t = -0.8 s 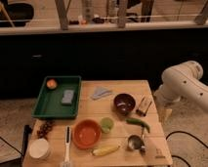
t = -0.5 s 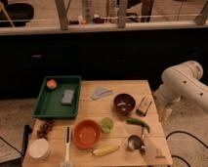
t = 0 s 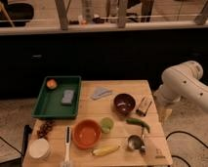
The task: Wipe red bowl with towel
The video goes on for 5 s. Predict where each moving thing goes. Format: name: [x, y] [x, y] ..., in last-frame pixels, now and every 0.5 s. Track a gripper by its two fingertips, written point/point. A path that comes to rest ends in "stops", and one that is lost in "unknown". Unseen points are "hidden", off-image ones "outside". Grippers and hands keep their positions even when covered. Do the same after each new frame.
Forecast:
robot's right gripper: [162, 122]/[156, 98] [162, 122]/[156, 98] [157, 119]/[151, 96] [147, 115]/[140, 92] [135, 111]/[129, 89] [126, 109]/[119, 88] [118, 106]/[111, 86] [115, 106]/[108, 86] [112, 105]/[106, 86] [111, 103]/[104, 85] [109, 102]/[101, 84]

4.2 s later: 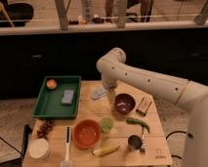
robot's right gripper: [112, 104]/[105, 85] [110, 103]/[102, 84] [109, 102]/[101, 84] [107, 101]/[99, 83] [106, 100]/[97, 83] [106, 99]/[97, 83] [106, 100]/[97, 84] [106, 101]/[97, 85] [106, 100]/[97, 85] [106, 101]/[97, 86] [106, 101]/[98, 87]

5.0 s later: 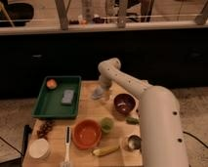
robot's right gripper: [106, 101]/[98, 87] [107, 101]/[99, 87] [108, 102]/[100, 88] [108, 102]/[100, 88] [109, 103]/[100, 89] [109, 103]/[101, 89] [110, 103]/[101, 90] stops

